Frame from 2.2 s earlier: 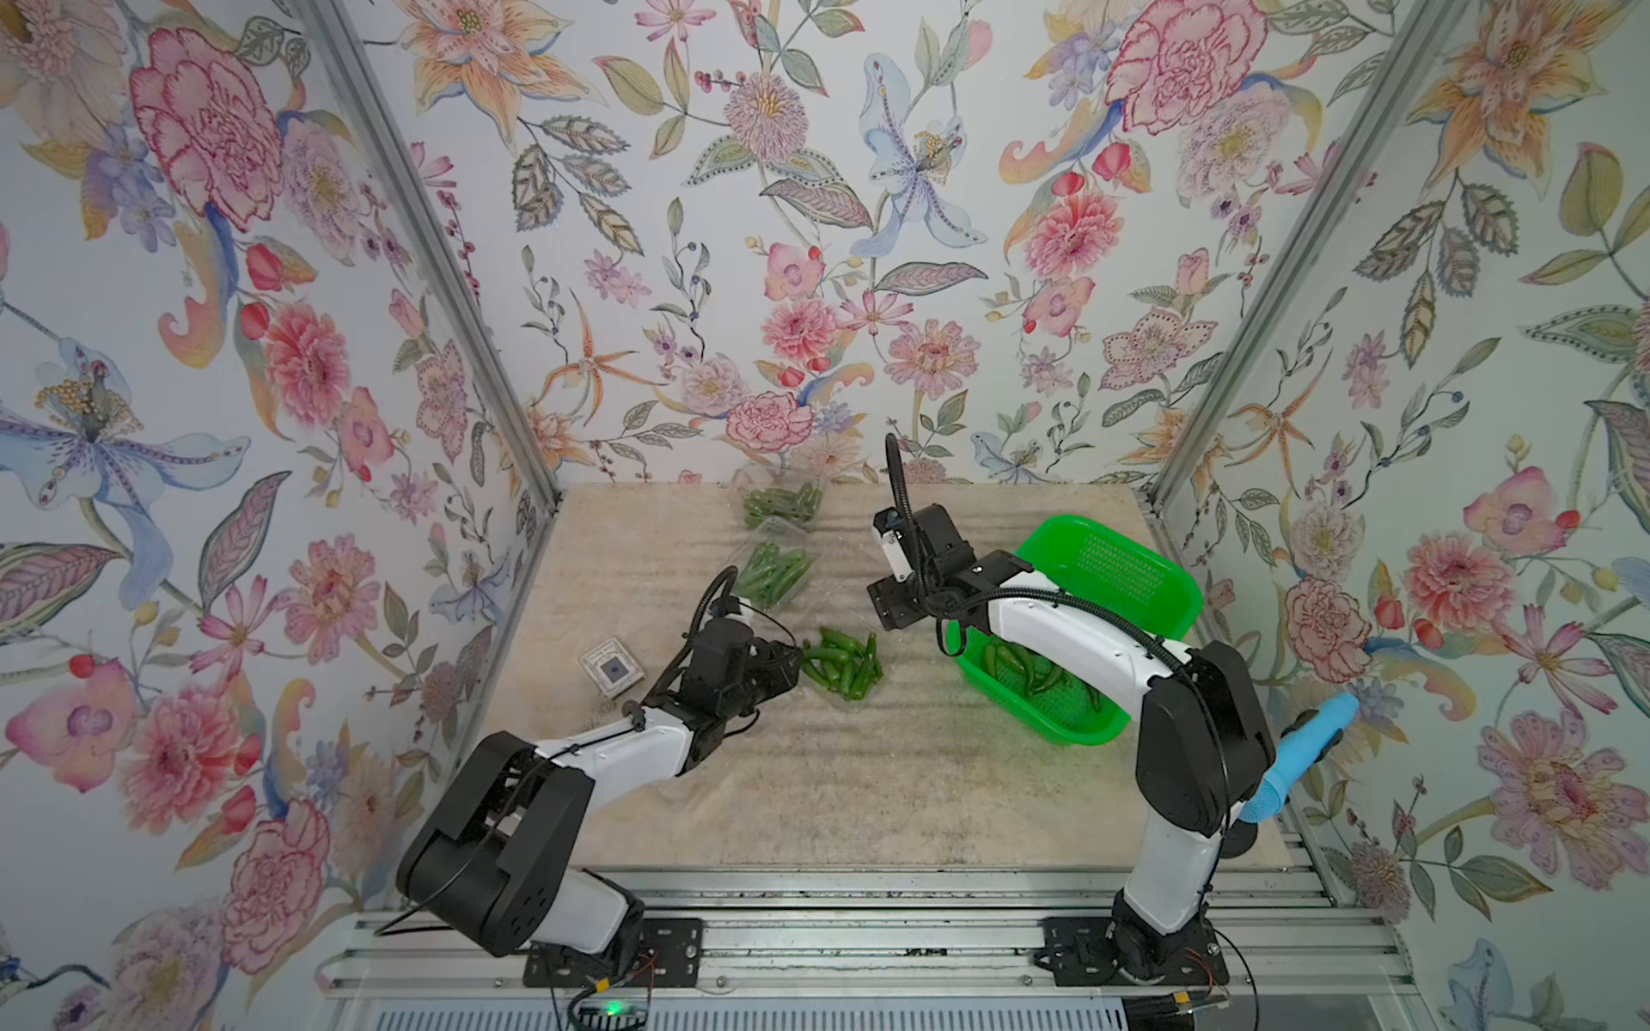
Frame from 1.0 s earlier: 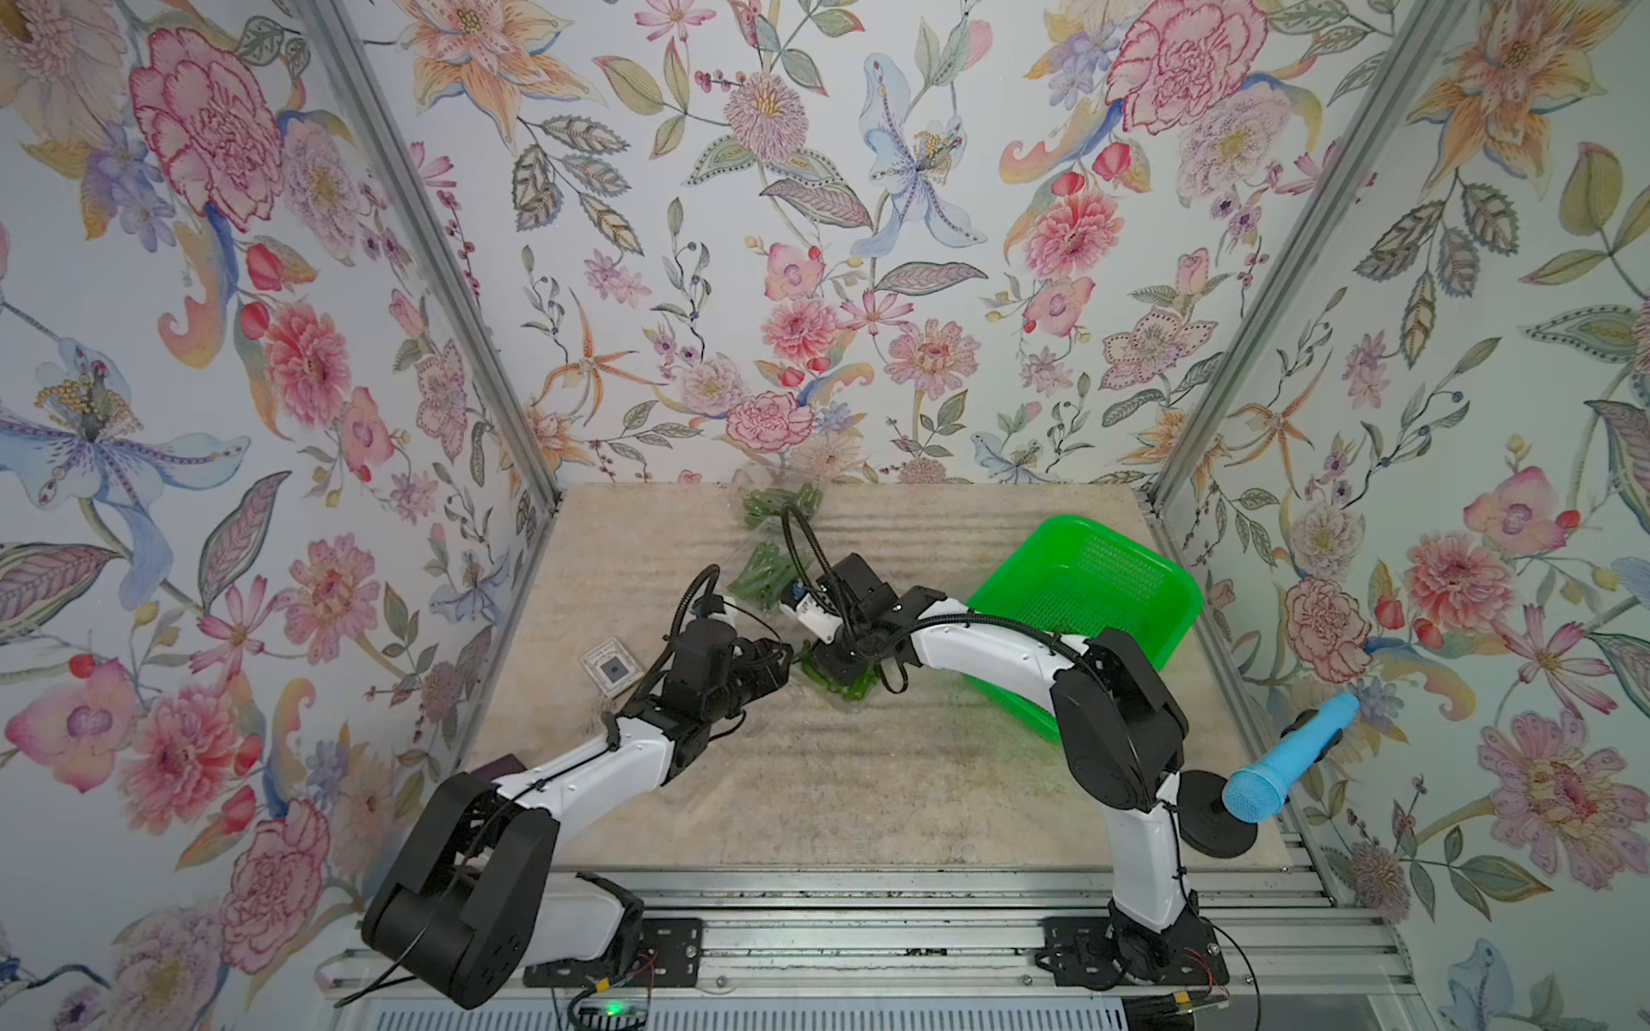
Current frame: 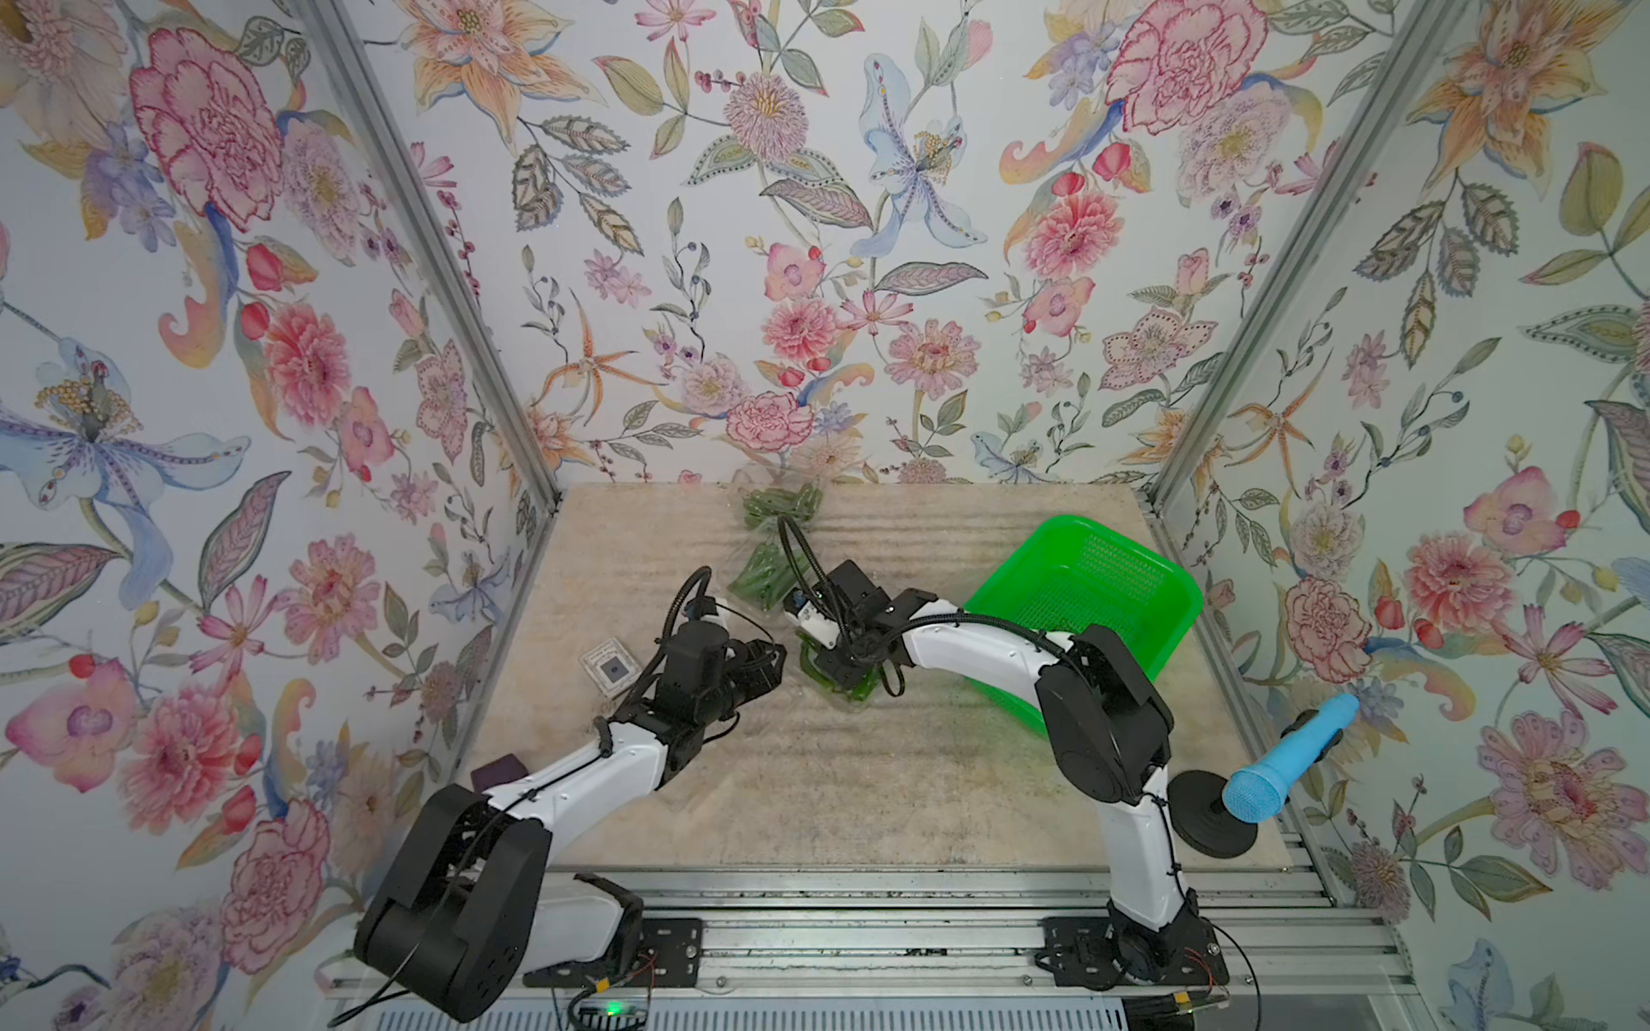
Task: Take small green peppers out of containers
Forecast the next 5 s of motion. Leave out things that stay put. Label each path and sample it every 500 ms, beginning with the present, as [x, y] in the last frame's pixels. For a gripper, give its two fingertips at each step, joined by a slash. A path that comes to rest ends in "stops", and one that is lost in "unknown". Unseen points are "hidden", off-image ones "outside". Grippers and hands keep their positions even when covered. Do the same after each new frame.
small green pepper: [833, 655] [952, 649] [1002, 653] [1003, 660] hidden hidden hidden hidden [1003, 660] stops
small green pepper: [856, 668] [856, 668] [856, 668] [856, 668] [856, 668] [856, 668] [855, 657] [890, 627] [982, 577] [1031, 658] [1031, 662]
robot's left gripper: [763, 660]/[783, 650] [773, 657]/[793, 647] [803, 643]/[823, 635] [803, 642]/[823, 635] [785, 653]/[805, 645] [773, 659]/[793, 649] [772, 656]/[792, 647] [771, 656]/[791, 647] [793, 630]/[813, 622] [844, 631]/[865, 626] [781, 636]/[802, 628]
robot's right gripper: [829, 661]/[835, 653] [935, 598]/[945, 592] [1012, 640]/[1028, 637] [938, 619]/[960, 612] [840, 652]/[858, 644] [838, 661]/[859, 653] [844, 663]/[853, 660] [851, 629]/[860, 625] [971, 586]/[981, 585] [1019, 646]/[1043, 647] [931, 622]/[954, 616]

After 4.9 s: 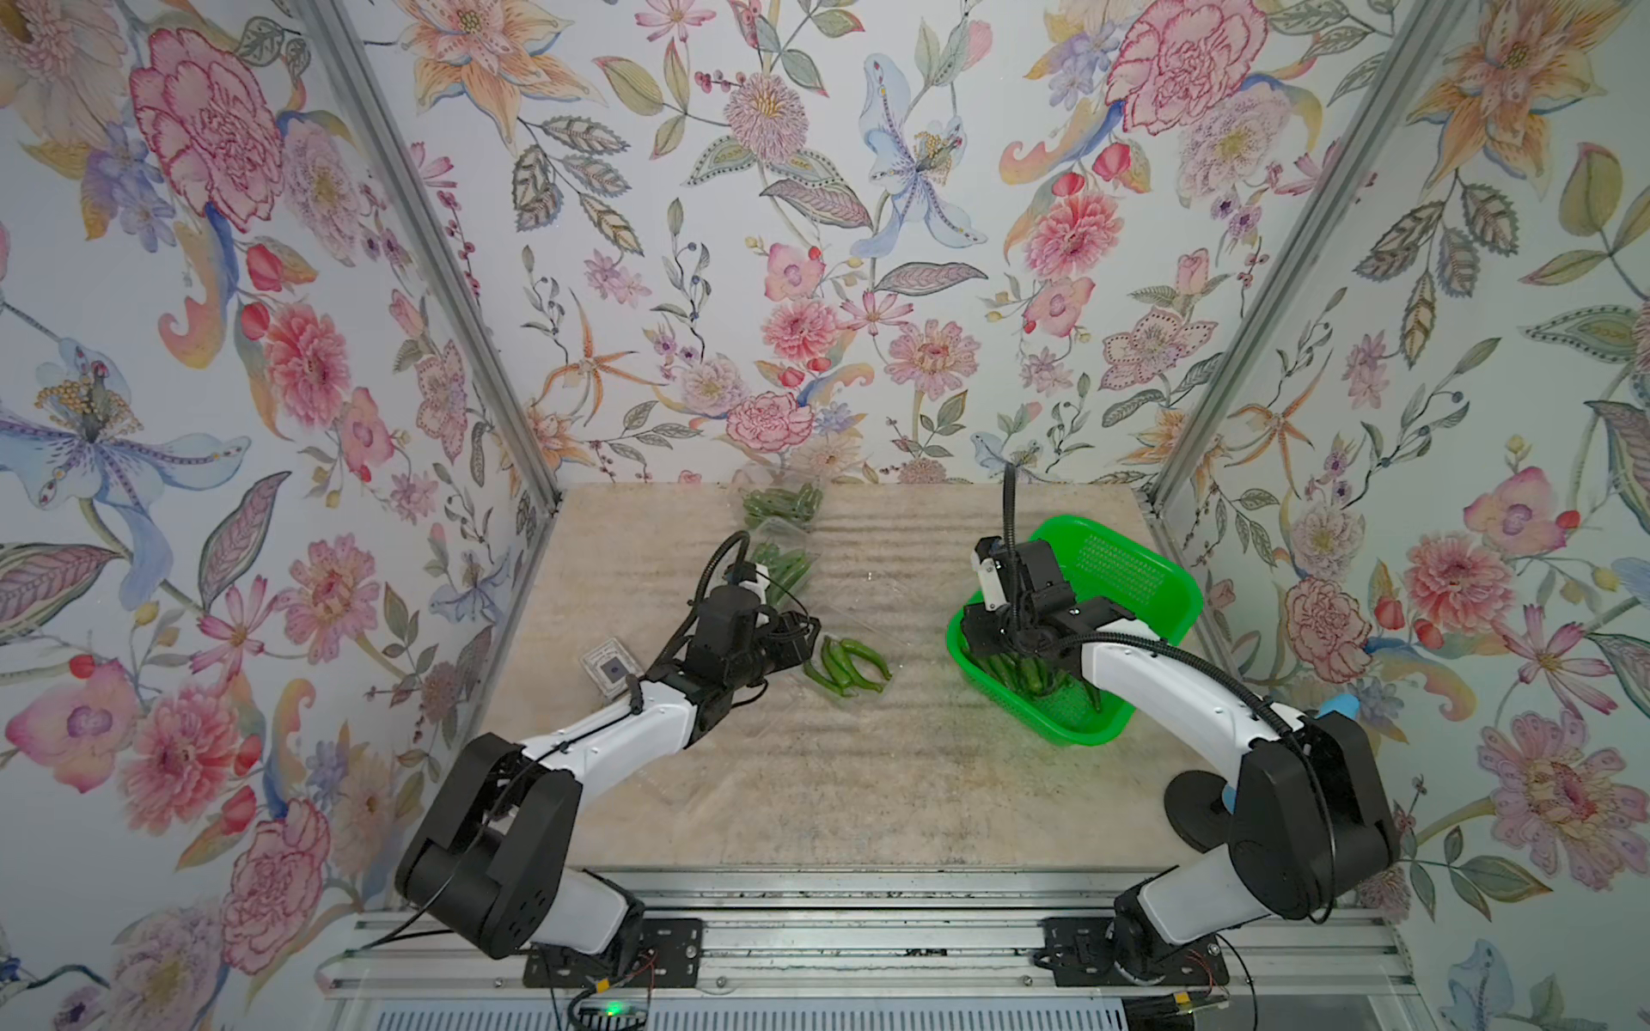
small green pepper: [869, 657] [869, 657] [868, 658] [863, 665] [860, 651] [930, 618] [1043, 656] [1044, 673] hidden hidden hidden
robot's left gripper: [797, 631]/[818, 624] [758, 654]/[779, 645] [751, 658]/[772, 649] [751, 657]/[772, 647] [750, 656]/[770, 647] [785, 623]/[806, 617] [899, 618]/[921, 617] [849, 623]/[871, 620] [740, 642]/[763, 633] stops
robot's right gripper: [962, 626]/[987, 622] [838, 648]/[855, 640] [825, 655]/[839, 648] [834, 659]/[848, 654] [838, 654]/[847, 650] [909, 581]/[920, 577] [1048, 636]/[1060, 637] [969, 631]/[996, 628] [838, 654]/[857, 643] [824, 677]/[841, 664] [832, 675]/[840, 670]

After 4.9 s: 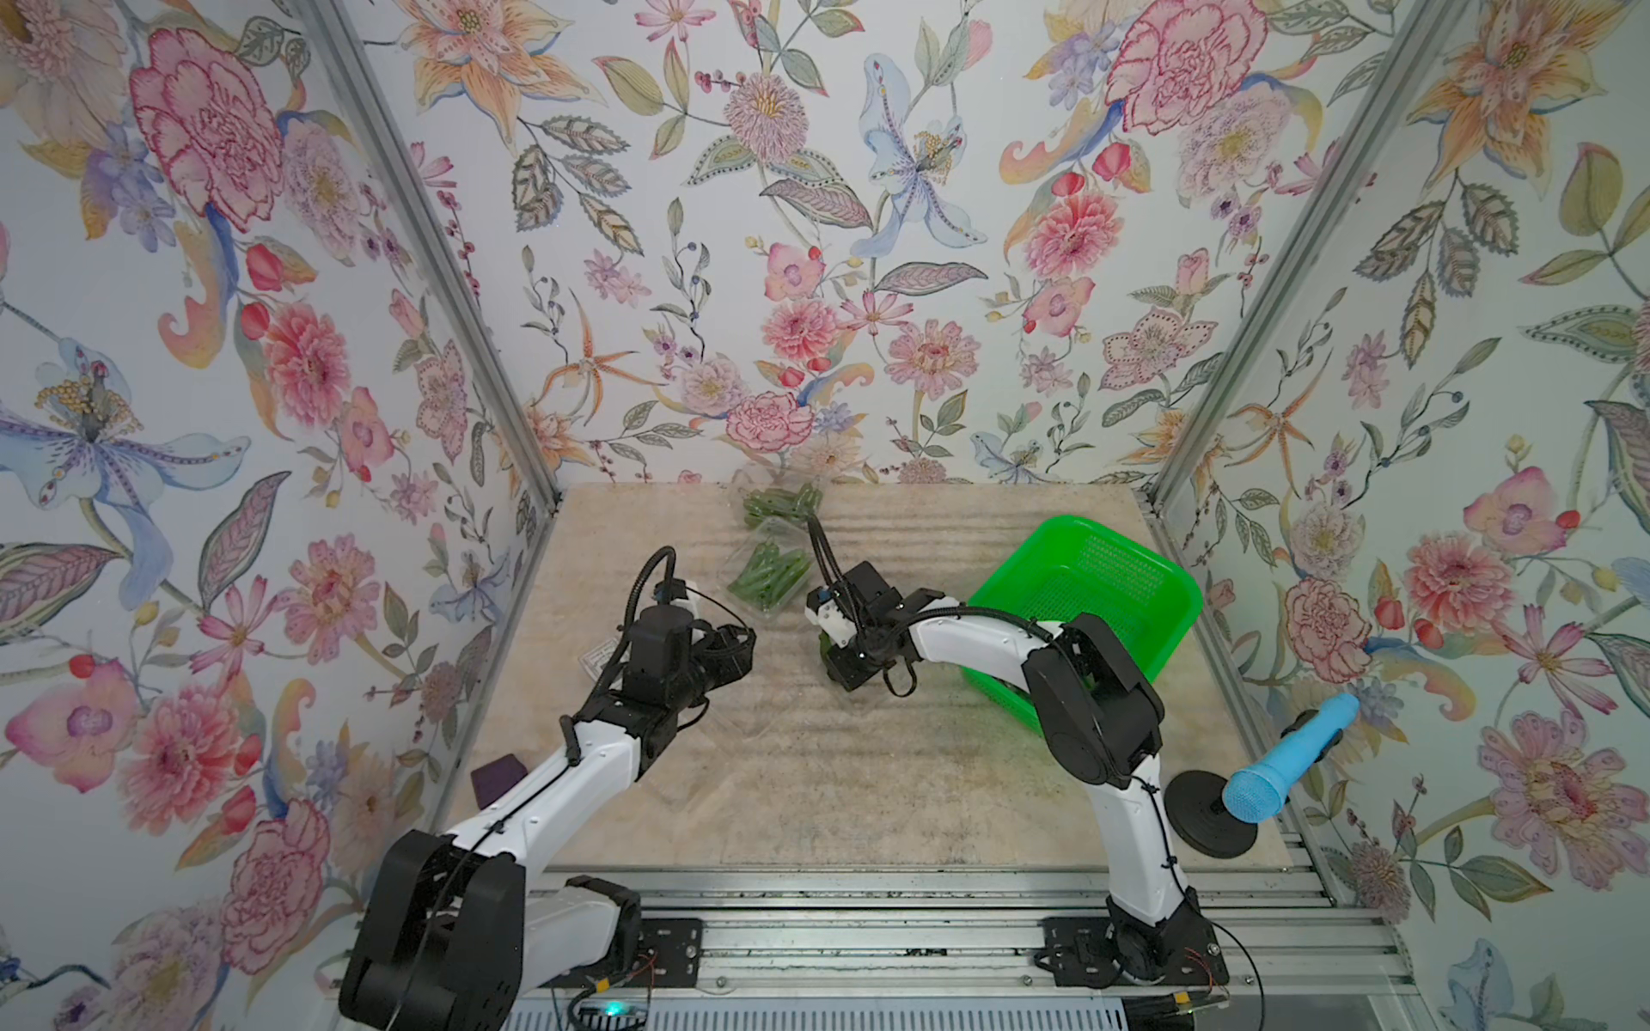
small green pepper: [833, 662] [884, 603] [1057, 661] [1060, 673] [1060, 673] hidden hidden hidden hidden hidden hidden
clear container of green peppers: [771, 575] [771, 575] [771, 575] [771, 575] [771, 575] [771, 575] [771, 575] [771, 575] [773, 576] [783, 582] [807, 599]
robot's left gripper: [729, 644]/[753, 634] [735, 643]/[758, 634] [847, 609]/[872, 607] [801, 596]/[827, 592] [684, 577]/[710, 564] [687, 563]/[709, 551] [700, 552]/[720, 541] [707, 547]/[725, 536] [719, 549]/[737, 538] [737, 564]/[754, 553] [764, 602]/[780, 592]
robot's right gripper: [831, 676]/[839, 670] [882, 620]/[891, 615] [1027, 628]/[1043, 630] [973, 617]/[1004, 615] [840, 644]/[860, 637] [847, 627]/[868, 621] [890, 555]/[917, 550] [849, 526]/[880, 521] [814, 546]/[844, 554] [804, 552]/[832, 564] [819, 584]/[845, 594]

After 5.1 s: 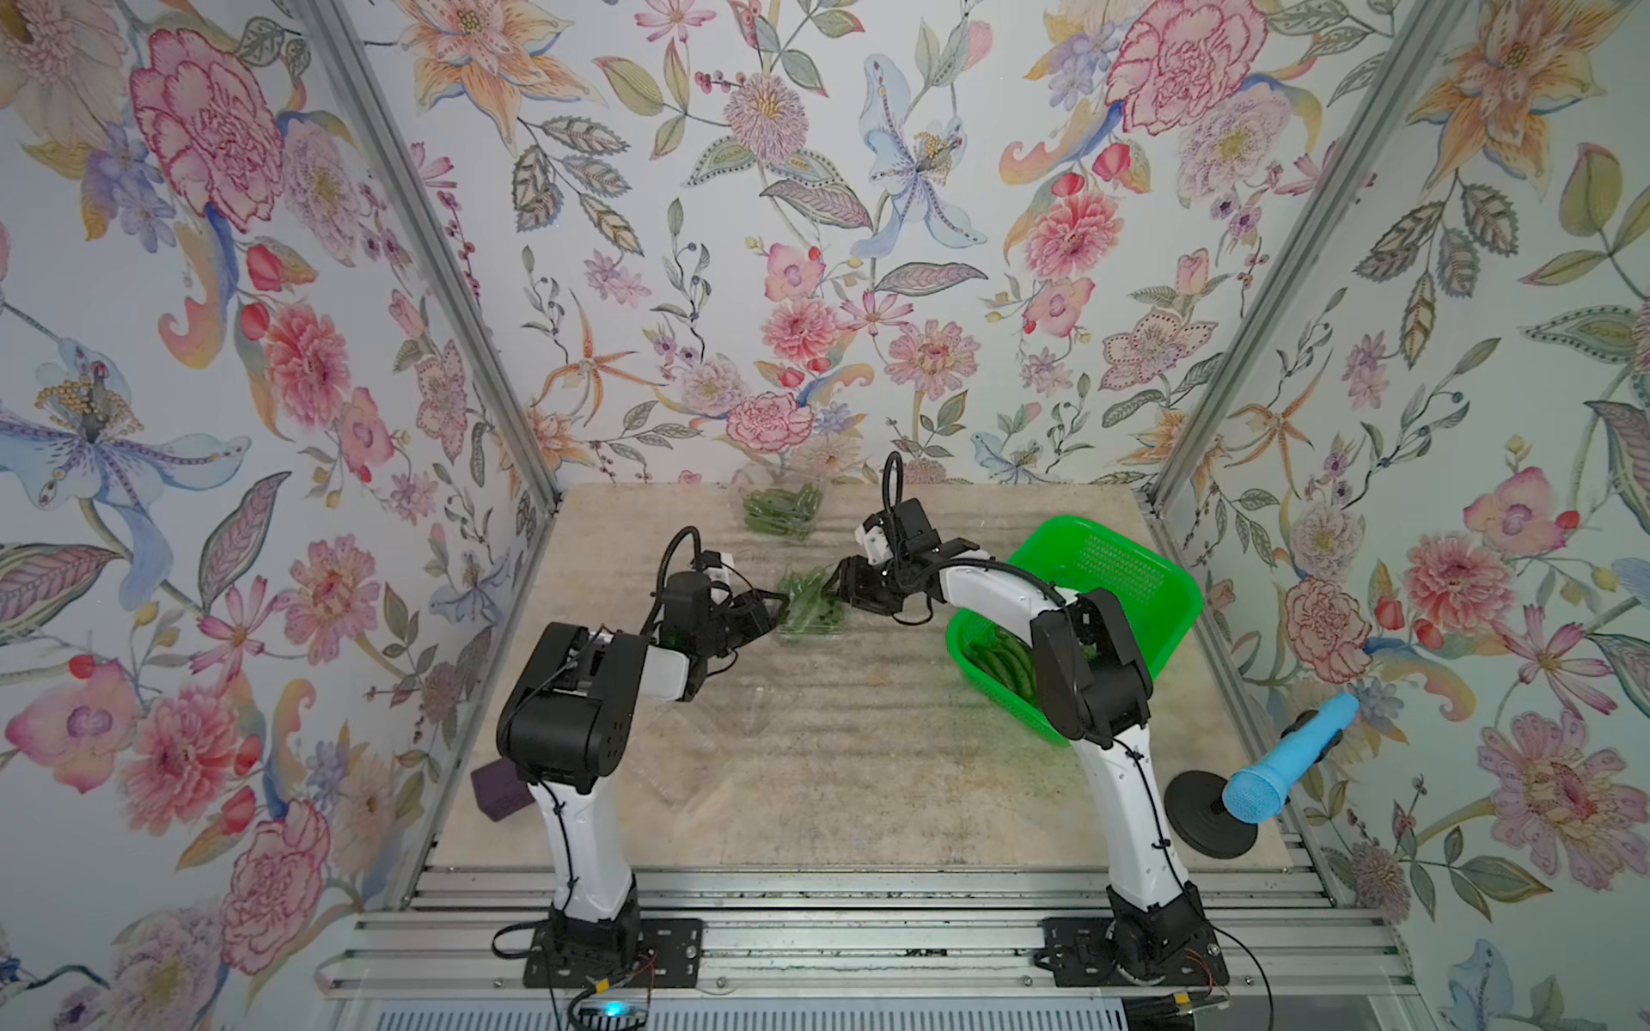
clear container of green peppers: [812, 603] [839, 632] [855, 669] [858, 675] [858, 675] [858, 675] [858, 675] [853, 674] [846, 676] [838, 681] [830, 686]
robot's left gripper: [772, 608]/[789, 598] [812, 659]/[833, 651] [802, 685]/[826, 678] [770, 674]/[792, 666] [784, 662]/[805, 654] [788, 659]/[808, 651] [791, 659]/[811, 652] [793, 653]/[813, 646] [804, 643]/[811, 640] [807, 643]/[808, 643] [786, 654]/[786, 654]
robot's right gripper: [823, 593]/[848, 602] [858, 638]/[882, 645] [879, 682]/[909, 687] [861, 646]/[894, 652] [858, 642]/[890, 649] [858, 641]/[889, 648] [857, 640]/[887, 647] [853, 642]/[880, 649] [852, 641]/[879, 647] [855, 624]/[886, 628] [822, 638]/[862, 620]

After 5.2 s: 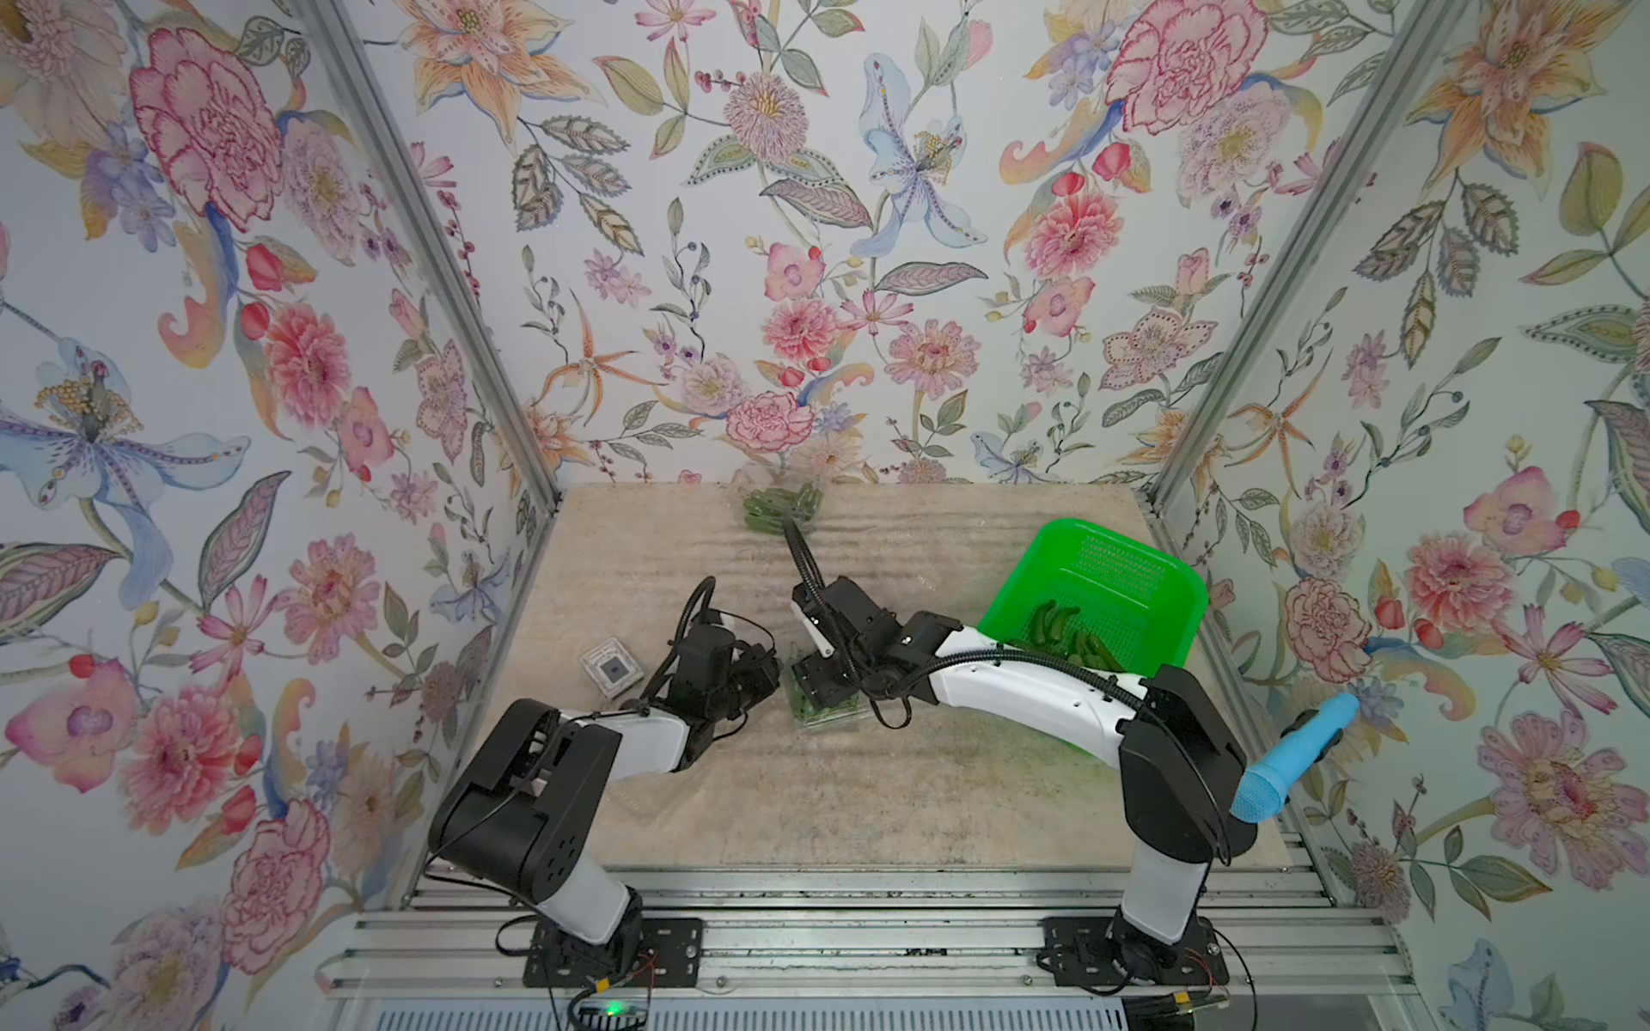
robot's right gripper: [802, 679]/[842, 654] [793, 701]/[833, 673] [786, 704]/[827, 678] [785, 700]/[822, 679] [787, 698]/[815, 681] [794, 691]/[806, 684] [804, 685]/[804, 685] [817, 675]/[817, 675] [819, 653]/[819, 653] [832, 620]/[833, 619] [804, 681]/[826, 665]

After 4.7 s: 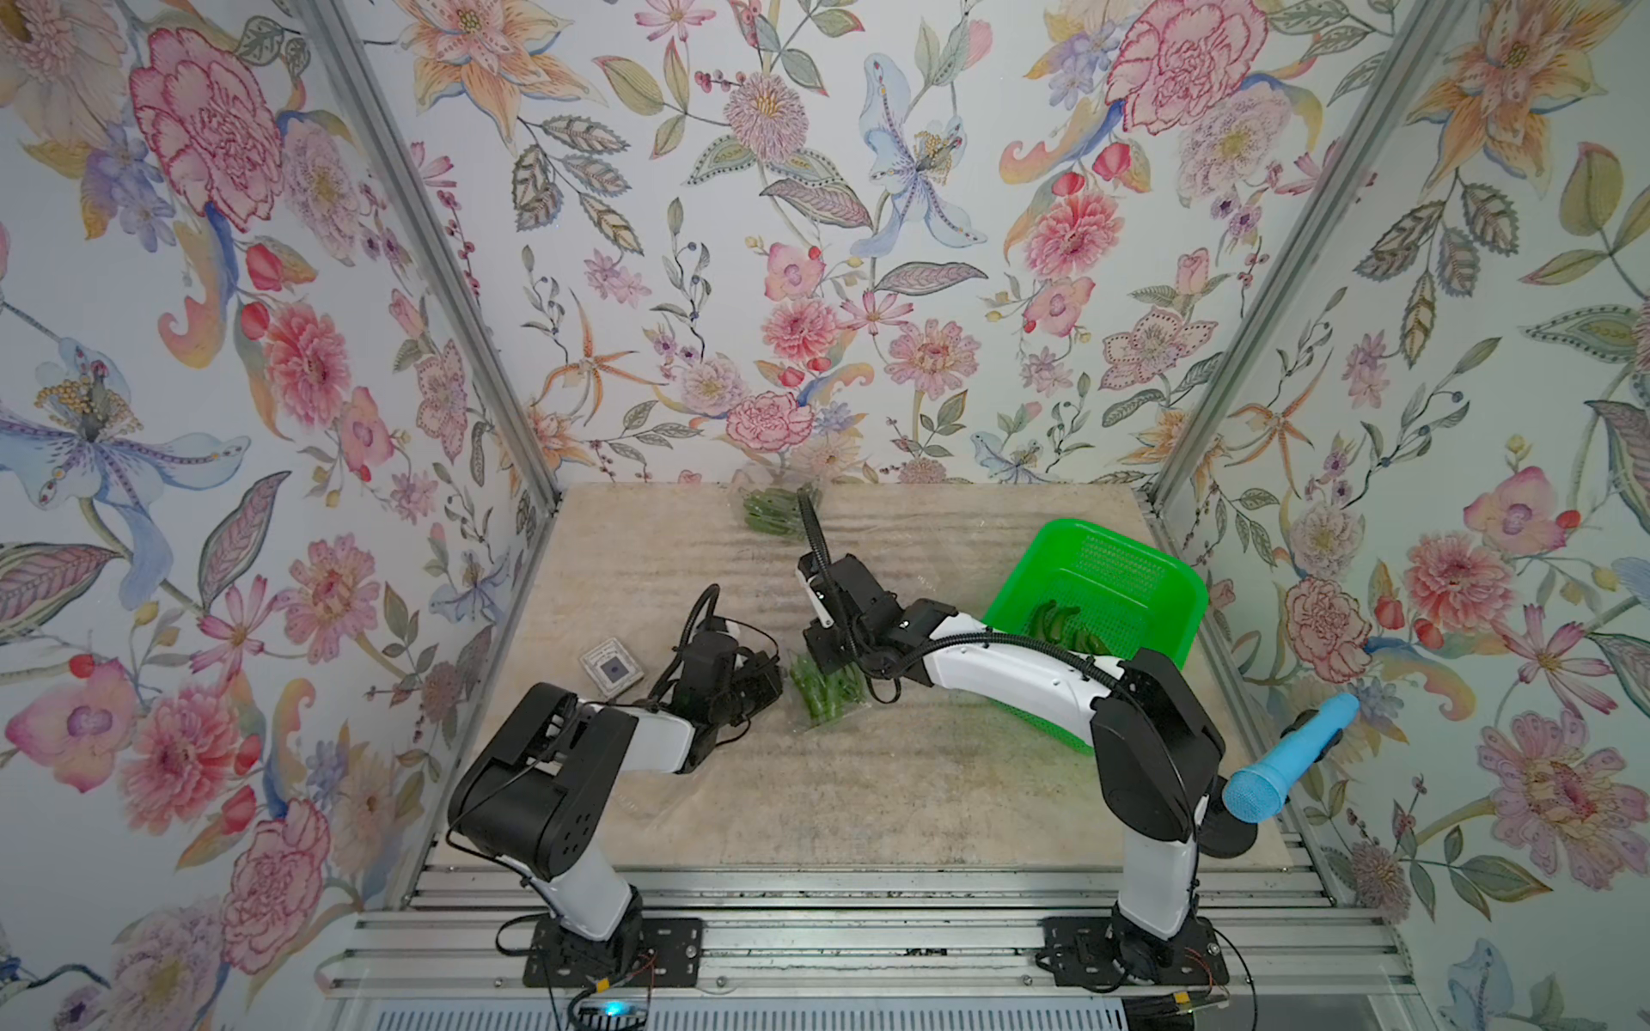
robot's right gripper: [815, 633]/[825, 628] [798, 688]/[827, 668] [782, 705]/[820, 673] [796, 714]/[833, 679] [791, 717]/[828, 682] [798, 708]/[833, 677] [796, 705]/[833, 674] [802, 703]/[834, 672] [800, 703]/[832, 671] [805, 698]/[836, 668] [816, 683]/[844, 659]

